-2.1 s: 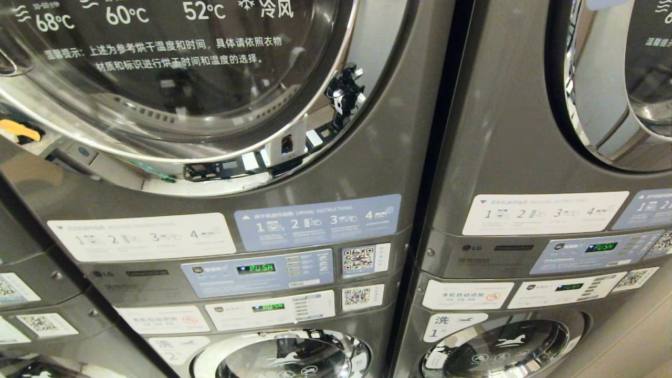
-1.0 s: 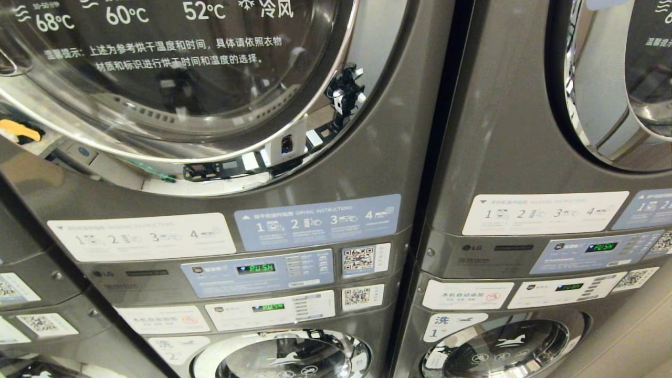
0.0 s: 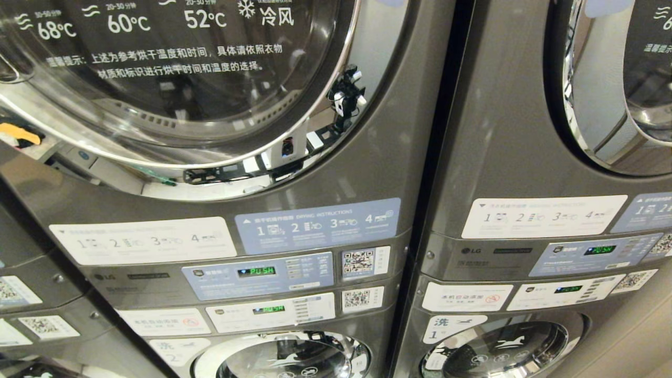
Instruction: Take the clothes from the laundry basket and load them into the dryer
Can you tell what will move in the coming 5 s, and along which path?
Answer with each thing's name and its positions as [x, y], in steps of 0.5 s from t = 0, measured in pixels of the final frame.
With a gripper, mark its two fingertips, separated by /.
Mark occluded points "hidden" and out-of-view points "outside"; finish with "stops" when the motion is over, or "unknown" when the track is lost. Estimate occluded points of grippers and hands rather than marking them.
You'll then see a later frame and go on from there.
round chrome-rimmed dryer door: [190, 79] [191, 80] [224, 80] [289, 79] [369, 78] [426, 79] [479, 81] [497, 82] [503, 83] [518, 86] [538, 90]

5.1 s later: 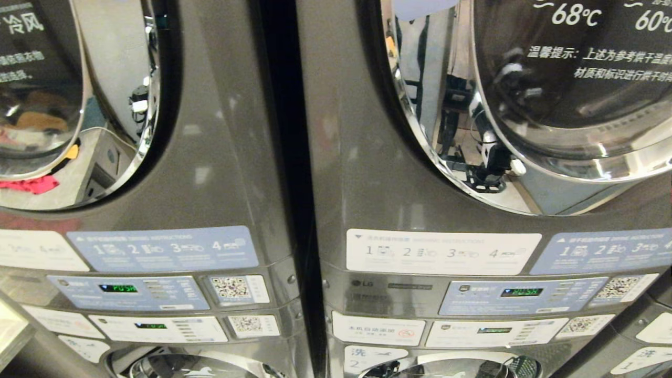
round chrome-rimmed dryer door: [541, 90] [485, 81] stops
robot's right gripper: outside outside outside outside outside outside outside/[572, 19] [509, 54]/[497, 3] [394, 23]/outside [340, 8]/outside [311, 8]/outside

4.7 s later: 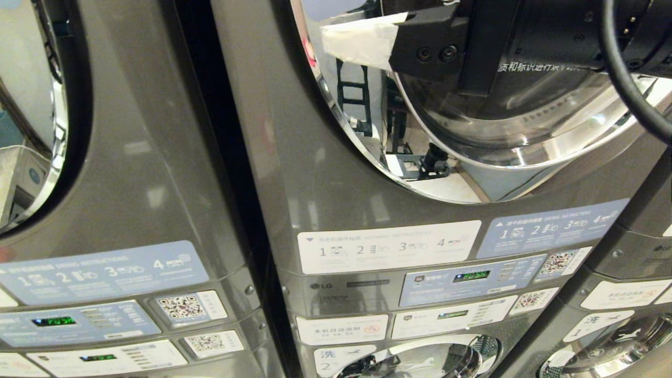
round chrome-rimmed dryer door: [487, 81] [489, 83] [492, 87] [500, 95] [502, 97] [502, 97] [502, 97] [502, 97] [505, 99] [519, 106] [533, 114]
robot's right gripper: [327, 8]/outside [297, 15]/outside outside [323, 30]/outside [462, 31]/outside outside outside [348, 4]/outside [304, 31]/outside outside outside/[514, 21]

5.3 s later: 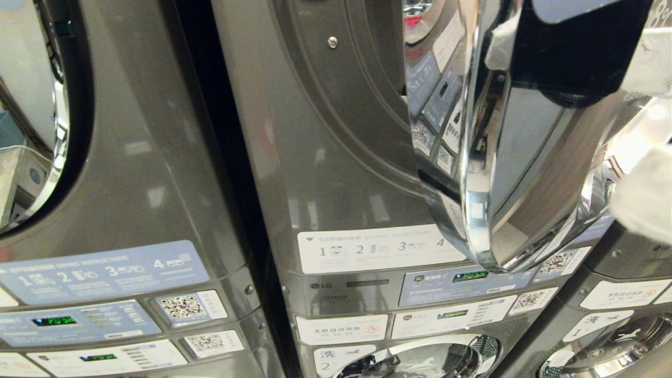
round chrome-rimmed dryer door: [538, 119] [534, 119] [534, 119] [534, 119] [534, 119] [534, 119] [534, 119] [534, 119] [534, 119] [527, 108] [514, 90]
robot's right gripper: outside/[545, 28] outside outside outside outside/[661, 361] outside outside outside stops

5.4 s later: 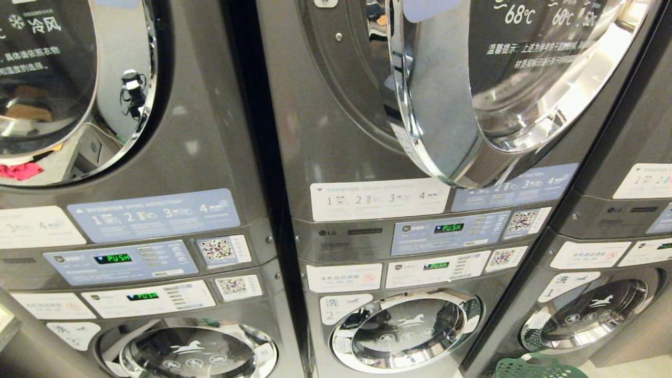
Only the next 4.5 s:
round chrome-rimmed dryer door: [504, 76] [461, 76] [369, 76] [298, 74] [310, 68] [319, 63] [323, 61] stops
robot's left gripper: outside outside outside outside outside outside outside outside [155, 82]/[157, 82] [211, 71]/[212, 71]

